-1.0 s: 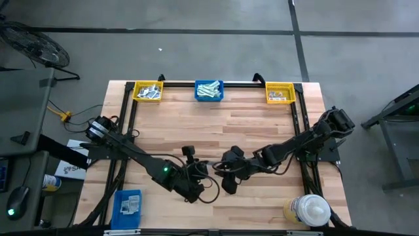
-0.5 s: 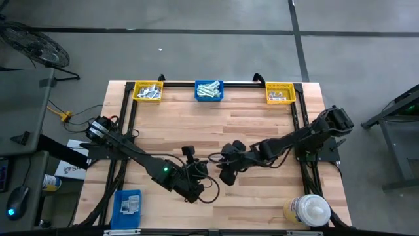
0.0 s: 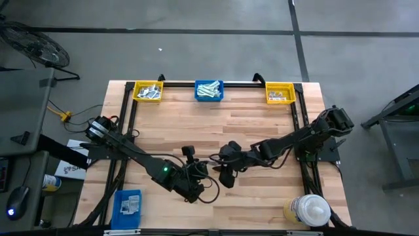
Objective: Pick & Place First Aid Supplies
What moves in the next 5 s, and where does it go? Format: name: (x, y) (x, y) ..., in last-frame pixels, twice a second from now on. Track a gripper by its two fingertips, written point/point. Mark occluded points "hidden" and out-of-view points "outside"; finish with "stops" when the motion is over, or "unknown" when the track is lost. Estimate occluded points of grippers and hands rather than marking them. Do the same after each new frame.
robot's left gripper: (207, 160)/(207, 160) (207, 161)/(207, 161) (207, 161)/(207, 161) (198, 151)/(199, 155) (168, 152)/(171, 155) (164, 143)/(167, 146) (171, 139)/(171, 142) (171, 131)/(171, 135) (168, 134)/(168, 135) (166, 131)/(165, 131) (165, 130)/(165, 130)
robot's right gripper: (213, 168)/(215, 164) (213, 165)/(214, 162) (213, 164)/(213, 164) (222, 159)/(222, 159) (243, 126)/(243, 126) (258, 98)/(258, 98) (264, 88)/(264, 88) (271, 91)/(271, 91) (277, 92)/(277, 92) (275, 93)/(279, 93) (257, 93)/(262, 90)

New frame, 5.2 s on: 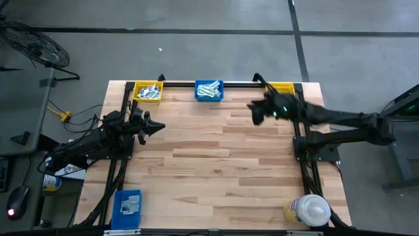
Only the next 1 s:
robot's right gripper: (247, 104)/(251, 101) (254, 118)/(255, 115) (259, 115)/(260, 112)

